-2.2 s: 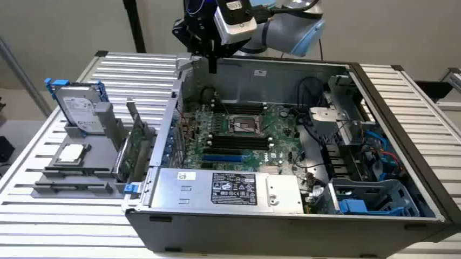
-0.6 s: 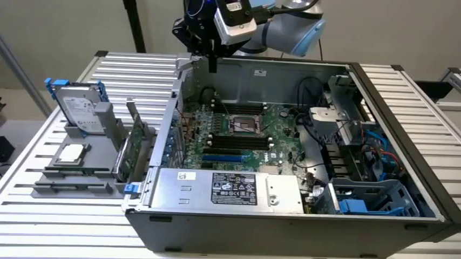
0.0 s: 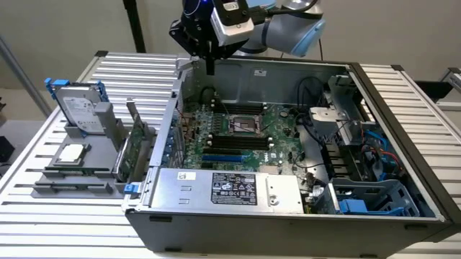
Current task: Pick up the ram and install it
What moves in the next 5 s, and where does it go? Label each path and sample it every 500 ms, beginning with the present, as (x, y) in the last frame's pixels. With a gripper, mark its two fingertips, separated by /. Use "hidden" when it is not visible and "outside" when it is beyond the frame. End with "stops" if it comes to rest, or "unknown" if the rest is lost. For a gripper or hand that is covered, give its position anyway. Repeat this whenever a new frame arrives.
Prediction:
gripper: (211, 71)/(211, 71) (205, 75)/(205, 75) (198, 78)/(198, 78) (187, 81)/(187, 81) (177, 83)/(177, 83) (166, 86)/(166, 86) (154, 88)/(154, 88) (142, 90)/(142, 90) (129, 93)/(129, 93) (116, 97)/(116, 97) (103, 100)/(103, 100)

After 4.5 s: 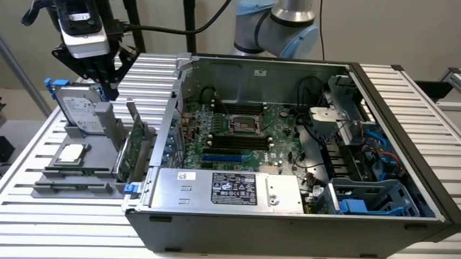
gripper: (116, 97)/(116, 97) (103, 100)/(103, 100) (90, 103)/(90, 103) (77, 106)/(77, 106) (64, 109)/(64, 109) (51, 115)/(51, 115) (45, 123)/(45, 123) stops

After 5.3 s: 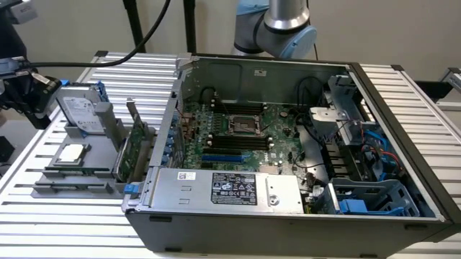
gripper: (44, 126)/(44, 126) (45, 126)/(45, 126) (45, 126)/(45, 126) (46, 127)/(46, 127) (47, 128)/(47, 128) (48, 129)/(48, 129) (49, 130)/(49, 130) (51, 132)/(51, 132) (52, 133)/(52, 133) stops

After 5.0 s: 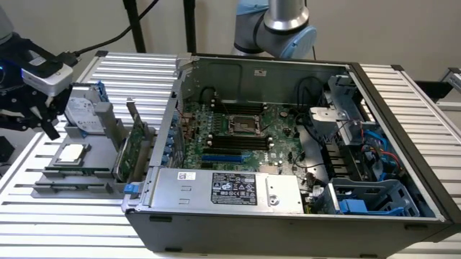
gripper: (54, 136)/(54, 136) (55, 137)/(55, 137) (56, 138)/(56, 138) (57, 139)/(57, 139) (57, 140)/(57, 140) (58, 142)/(58, 142) (58, 143)/(58, 143) (58, 146)/(58, 146) (57, 149)/(57, 149) (56, 154)/(56, 154) (55, 159)/(55, 159)

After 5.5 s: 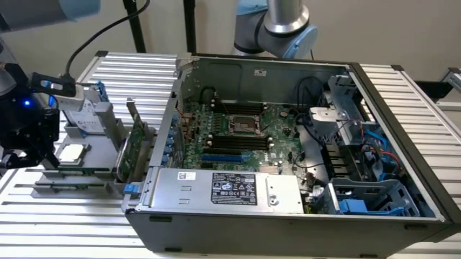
gripper: (53, 166)/(53, 166) (54, 169)/(54, 169) (66, 148)/(39, 187) (67, 148)/(41, 187) (68, 151)/(43, 190) (70, 154)/(46, 193) (72, 157)/(49, 195) (73, 159)/(52, 197) (75, 162)/(55, 200) (77, 164)/(58, 201) (78, 165)/(61, 202)

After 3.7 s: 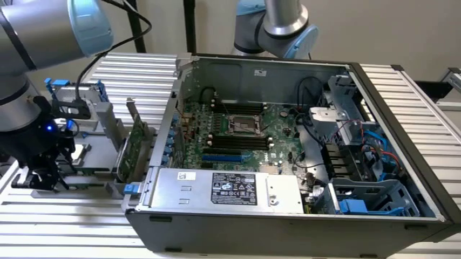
gripper: (74, 160)/(54, 198) (76, 162)/(57, 200) (77, 164)/(60, 202) (79, 165)/(62, 203) (80, 165)/(63, 203) (79, 168)/(65, 200) (75, 186)/(75, 186) stops

